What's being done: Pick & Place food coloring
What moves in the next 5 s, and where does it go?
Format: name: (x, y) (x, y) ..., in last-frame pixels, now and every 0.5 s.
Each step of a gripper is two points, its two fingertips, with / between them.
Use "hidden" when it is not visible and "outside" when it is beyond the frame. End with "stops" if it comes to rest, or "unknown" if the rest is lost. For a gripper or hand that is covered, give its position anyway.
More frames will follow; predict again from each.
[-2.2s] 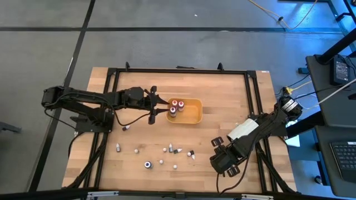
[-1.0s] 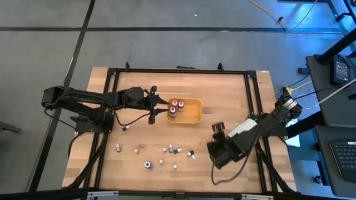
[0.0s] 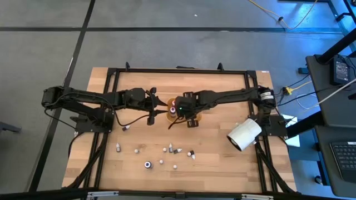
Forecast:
robot's left gripper: (168, 106)/(168, 111) (168, 106)/(168, 112) (168, 106)/(168, 112) (168, 106)/(168, 111) (163, 116)/(162, 121) (139, 118)/(141, 122) (129, 120)/(132, 123) (127, 124)/(130, 128) (128, 124)/(131, 127) (126, 125)/(129, 129) (126, 126)/(129, 130)
robot's right gripper: (186, 115)/(186, 111) (183, 116)/(182, 111) (181, 113)/(180, 107) (188, 118)/(187, 111) (195, 113)/(196, 106) (196, 115)/(197, 108) (195, 115)/(196, 108) (195, 115)/(196, 108) (196, 115)/(197, 108) (195, 116)/(196, 109) (195, 122)/(195, 116)

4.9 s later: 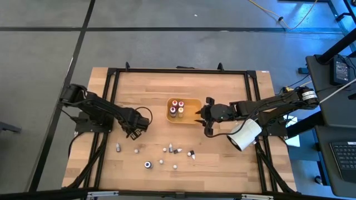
robot's left gripper: (126, 126)/(129, 130) (127, 128)/(128, 129) (143, 125)/(144, 127) (185, 118)/(185, 121) (197, 110)/(198, 113) stops
robot's right gripper: (195, 121)/(195, 114) (197, 129)/(196, 122) (200, 137)/(199, 130) (203, 140)/(202, 133) (205, 145)/(204, 138) (202, 150)/(201, 143) (195, 158)/(193, 151) (192, 159)/(190, 153) (193, 157)/(191, 151) (196, 155)/(194, 149) (199, 153)/(194, 149)

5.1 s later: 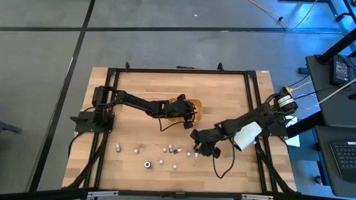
small dark dropper bottle: (196, 153) (196, 153) (196, 148) (196, 133) (195, 110) (195, 112) stops
robot's left gripper: (196, 109)/(197, 112) (196, 109)/(197, 112) (196, 109)/(197, 112) (186, 113)/(186, 116) (175, 123)/(175, 127) (171, 127)/(172, 131) (164, 129)/(165, 132) (148, 127)/(151, 132) (127, 138)/(134, 143) (113, 146)/(122, 149) (115, 149)/(123, 151)
robot's right gripper: (199, 153)/(194, 149) (198, 154)/(193, 151) (197, 152)/(195, 151) (198, 132)/(197, 130) (196, 112)/(196, 109) (196, 114)/(196, 111) stops

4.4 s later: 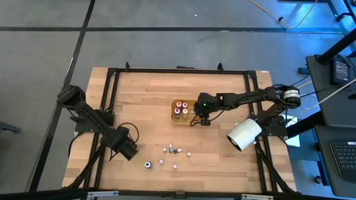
robot's left gripper: (115, 145)/(124, 148) (115, 149)/(123, 151) (117, 149)/(123, 150) (118, 149)/(122, 151) (120, 149)/(122, 152) (124, 148)/(126, 151) (122, 150)/(124, 153) (121, 145)/(123, 148) (121, 143)/(123, 146) (127, 142)/(129, 145) (125, 143)/(127, 146)

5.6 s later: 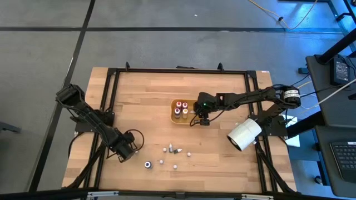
small grey dropper bottle: hidden hidden (146, 126) (173, 127) (179, 126) (180, 126) (181, 126) (181, 124) (181, 124) (181, 124) (187, 120)
robot's left gripper: (120, 146)/(121, 149) (124, 143)/(125, 145) (146, 126)/(147, 128) (176, 126)/(176, 129) (182, 127)/(182, 129) (183, 127)/(183, 129) (184, 125)/(183, 128) (184, 123)/(183, 126) stops
robot's right gripper: (195, 114)/(195, 110) (193, 114)/(192, 109) (184, 123)/(182, 117) (182, 129)/(181, 123) (183, 131)/(181, 124) (182, 130)/(180, 121) (182, 128)/(180, 121) (181, 126)/(180, 122) (178, 129)/(177, 122) (178, 126)/(177, 123) (183, 124)/(182, 121)

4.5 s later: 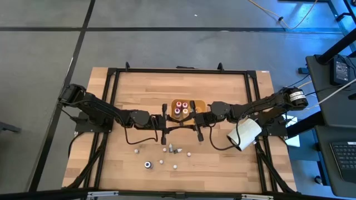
small grey dropper bottle: (181, 124) (187, 120) hidden hidden hidden (192, 121) stops
small white-capped dropper bottle: (189, 154) (189, 154) (189, 154) (189, 154) (189, 154) (189, 154) (189, 154) (189, 154) (189, 154) (191, 146) (194, 119)
robot's left gripper: (183, 123)/(183, 126) (183, 121)/(183, 128) (179, 113)/(180, 121) stops
robot's right gripper: (178, 126)/(177, 123) (183, 124)/(182, 121) (190, 115)/(190, 112) (193, 118)/(193, 116) (194, 120)/(193, 116) (190, 119)/(190, 115) (189, 156)/(186, 152) (190, 161)/(186, 152) (190, 159)/(187, 152) (191, 152)/(190, 150) (194, 119)/(194, 116)

